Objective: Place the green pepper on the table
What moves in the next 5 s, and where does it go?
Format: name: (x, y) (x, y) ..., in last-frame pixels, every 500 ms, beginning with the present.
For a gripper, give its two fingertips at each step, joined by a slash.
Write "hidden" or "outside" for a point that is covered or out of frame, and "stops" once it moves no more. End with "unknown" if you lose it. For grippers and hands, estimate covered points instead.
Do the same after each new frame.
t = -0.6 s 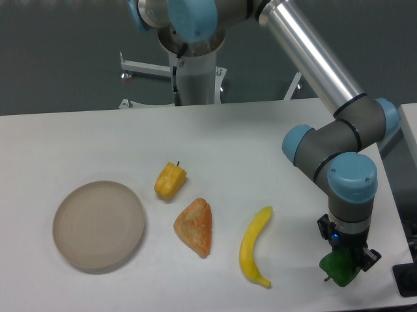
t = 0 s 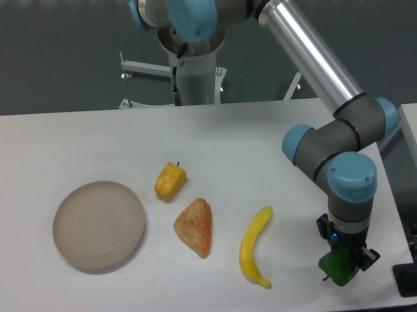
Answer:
green pepper: (338, 267) (334, 258) (328, 243) (323, 210) (311, 176) (297, 164) (284, 162) (273, 161) stops
gripper: (350, 264)/(341, 257) (346, 256)/(336, 249) (339, 244)/(329, 236) (335, 209)/(326, 202) (321, 171)/(314, 163) (296, 158)/(290, 151) (284, 160)/(277, 153) (282, 161)/(275, 154) (281, 161)/(274, 154) (281, 161)/(274, 154) (286, 164)/(274, 151)

